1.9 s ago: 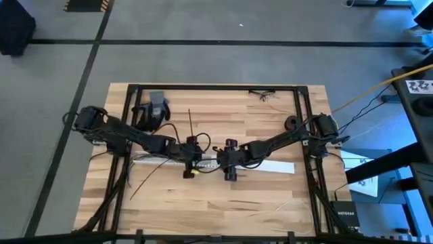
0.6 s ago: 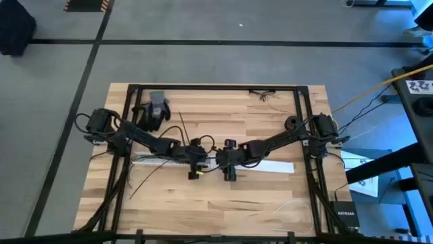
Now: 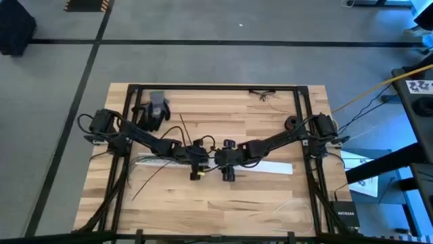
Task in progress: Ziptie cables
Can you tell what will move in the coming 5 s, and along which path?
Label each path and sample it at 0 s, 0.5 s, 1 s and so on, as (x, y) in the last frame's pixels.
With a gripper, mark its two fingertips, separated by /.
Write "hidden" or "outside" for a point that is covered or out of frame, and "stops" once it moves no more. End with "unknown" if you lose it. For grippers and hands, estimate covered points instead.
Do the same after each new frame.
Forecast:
white slotted cable duct: (214, 164) (214, 164) (213, 164) (213, 164) (213, 163) (210, 163) (207, 163) (204, 164) stops
bundle of thin cables: (165, 161) (165, 161) (164, 161) (164, 161) (164, 161) (162, 161) (159, 161) (157, 162) stops
left gripper: (210, 164)/(210, 162) (210, 164)/(210, 162) (207, 163)/(207, 161) (209, 161)/(209, 159) (208, 161)/(208, 159) (205, 161)/(205, 159) (201, 161)/(201, 159) (196, 161)/(196, 158) (192, 161)/(193, 155) (191, 159)/(192, 150) (191, 169)/(193, 161)
right gripper: (215, 165)/(215, 162) (215, 165)/(215, 162) (214, 164)/(214, 161) (214, 164)/(214, 161) (213, 163)/(213, 161) (210, 164)/(210, 161) (207, 164)/(207, 161) (204, 165)/(204, 163) stops

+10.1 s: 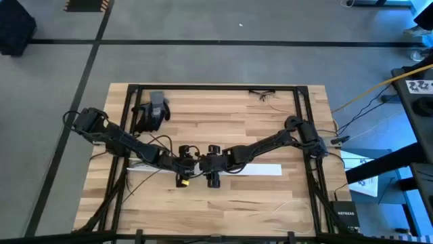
left gripper: (196, 169)/(196, 167) (194, 169)/(194, 167) (193, 169)/(193, 167) (193, 169)/(193, 167) (190, 171)/(190, 166) (185, 172)/(186, 164) (184, 170)/(185, 162) (186, 170)/(187, 163) (188, 171)/(188, 163) (189, 170)/(190, 165) (191, 170)/(191, 166)

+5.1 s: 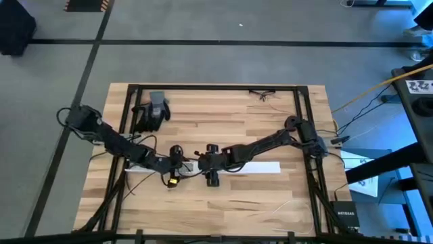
left gripper: (191, 169)/(191, 167) (194, 170)/(194, 167) (197, 170)/(197, 168) (199, 170)/(199, 166) (200, 169)/(201, 164) (193, 165)/(193, 158) (186, 167)/(187, 160) (189, 169)/(189, 163) (189, 169)/(190, 166) (189, 169)/(189, 167) (194, 169)/(194, 167)

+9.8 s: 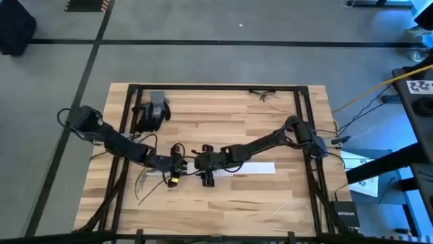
left gripper: (191, 170)/(191, 168) (193, 172)/(193, 169) (185, 170)/(186, 164) (178, 171)/(179, 164) (178, 172)/(179, 164) (180, 172)/(181, 166) (182, 172)/(183, 168) (184, 172)/(184, 169) stops

